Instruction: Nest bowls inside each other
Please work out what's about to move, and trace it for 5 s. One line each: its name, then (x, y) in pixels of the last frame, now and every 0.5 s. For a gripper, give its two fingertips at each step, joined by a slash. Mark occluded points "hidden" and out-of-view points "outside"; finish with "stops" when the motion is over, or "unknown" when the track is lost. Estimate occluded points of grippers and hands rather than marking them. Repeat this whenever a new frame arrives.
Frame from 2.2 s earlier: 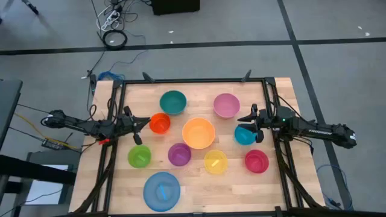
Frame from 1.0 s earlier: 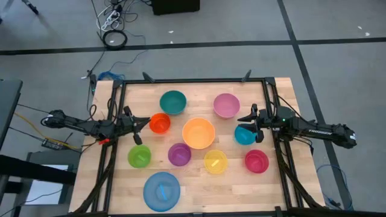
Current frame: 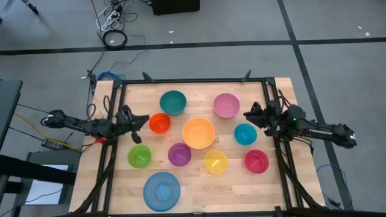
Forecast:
robot's left gripper: (149, 116)/(150, 118) (148, 114)/(149, 116) (162, 119)/(162, 120) (171, 135)/(171, 137) (175, 150)/(174, 151) (174, 144)/(174, 149) (165, 130)/(167, 137) (163, 129)/(165, 135) (163, 129)/(165, 135) (163, 128)/(165, 134) (162, 122)/(166, 128)
robot's right gripper: (246, 118)/(244, 114) (232, 118)/(232, 114) (216, 127)/(217, 122) (203, 127)/(203, 123) (202, 127)/(202, 123) (202, 124)/(203, 115) (208, 134)/(209, 125) (202, 151)/(201, 142) (198, 153)/(198, 144) (198, 147)/(198, 144) (199, 138)/(199, 138)

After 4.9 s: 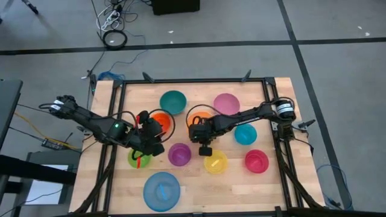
large orange bowl: (201, 126) (185, 142) (174, 158) (163, 178) (161, 186) (163, 188) stops
pink bowl: (227, 106) (227, 106) (227, 106) (227, 106) (227, 106) (227, 106) (227, 106) (227, 106) (227, 106) (226, 105) (207, 115)
robot's left gripper: (163, 125)/(166, 131) (159, 105)/(164, 110) (154, 90)/(160, 96) (154, 92)/(160, 98) (154, 96)/(160, 102) (155, 98)/(160, 104) (150, 110)/(155, 116) (154, 116)/(158, 121) (157, 115)/(161, 121) (157, 114)/(161, 120) (157, 111)/(161, 117)
robot's right gripper: (200, 140)/(200, 140) (188, 157)/(188, 157) (179, 174)/(179, 174) (171, 192)/(171, 192) (170, 198)/(169, 197) (172, 184)/(171, 180) (201, 123)/(202, 118) (219, 117)/(222, 112) (215, 116)/(218, 111) (215, 117)/(216, 116) (203, 124)/(203, 123)

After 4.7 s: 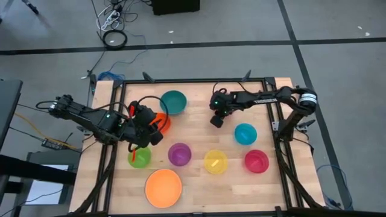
pink bowl: (226, 104) (195, 122) (173, 156) (170, 173) (166, 186) (164, 188) stops
robot's left gripper: (157, 113)/(161, 119) (156, 108)/(161, 113) (155, 102)/(160, 107) (155, 98)/(160, 104) (155, 99)/(160, 105) (156, 103)/(161, 110) (157, 113)/(161, 119) (162, 120)/(165, 127) (161, 116)/(165, 123) stops
robot's right gripper: (215, 115)/(216, 115) (193, 138)/(193, 138) (177, 174)/(177, 174) (177, 195)/(177, 195) (175, 197)/(173, 192) (173, 178)/(171, 172) (174, 131)/(174, 124) (175, 107)/(176, 101) (177, 111)/(177, 105) (174, 111)/(175, 105) (175, 115)/(175, 110)

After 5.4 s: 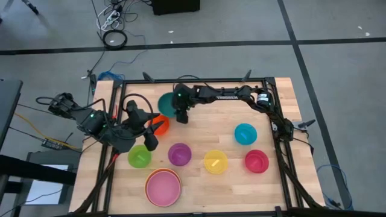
dark teal bowl: (171, 105) (171, 105) (173, 105) (176, 101) (177, 113) (167, 156) (167, 175) (165, 182) (163, 189) stops
robot's right gripper: (174, 114)/(175, 108) (174, 118)/(174, 112) (175, 121)/(175, 115) (176, 116)/(176, 115) (177, 125)/(177, 125) (172, 175)/(172, 175) (174, 192)/(174, 192) (171, 198)/(171, 198) (173, 198)/(170, 192) (177, 194)/(174, 188) (179, 195)/(177, 190)

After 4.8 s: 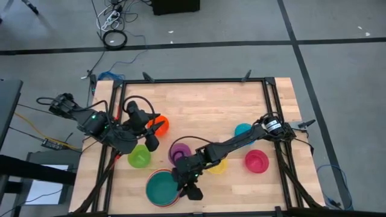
translucent purple bowl: (180, 154) (180, 154) (180, 154) (180, 154) (180, 154) (182, 147) (172, 163) (167, 176) (165, 181) (164, 184) (163, 187)
robot's right gripper: (180, 197)/(178, 192) (180, 192)/(179, 187) (182, 178)/(180, 173) (187, 167)/(184, 161) (187, 165)/(185, 159) (188, 156)/(188, 156) (176, 174)/(176, 174) (173, 191)/(173, 191) (172, 192)/(172, 191) (173, 194)/(171, 190) (172, 186)/(170, 182)

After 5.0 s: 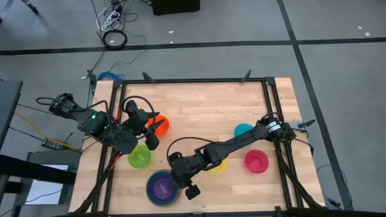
translucent yellow bowl: (215, 162) (215, 162) (216, 162) (208, 160) (196, 155) (179, 170) (170, 179) (167, 181) stops
robot's left gripper: (160, 113)/(164, 120) (160, 120)/(163, 127) (153, 123)/(156, 130) (153, 121)/(156, 128) (153, 119)/(156, 126) (153, 117)/(157, 124) stops
robot's right gripper: (172, 186)/(170, 182) (205, 159)/(205, 154) (209, 177)/(209, 170) (210, 174)/(210, 171) (199, 166)/(199, 166) (178, 183)/(178, 183) (177, 191)/(177, 191) (174, 193)/(174, 193) (172, 192)/(172, 192) (171, 192)/(171, 192) (169, 192)/(168, 190)

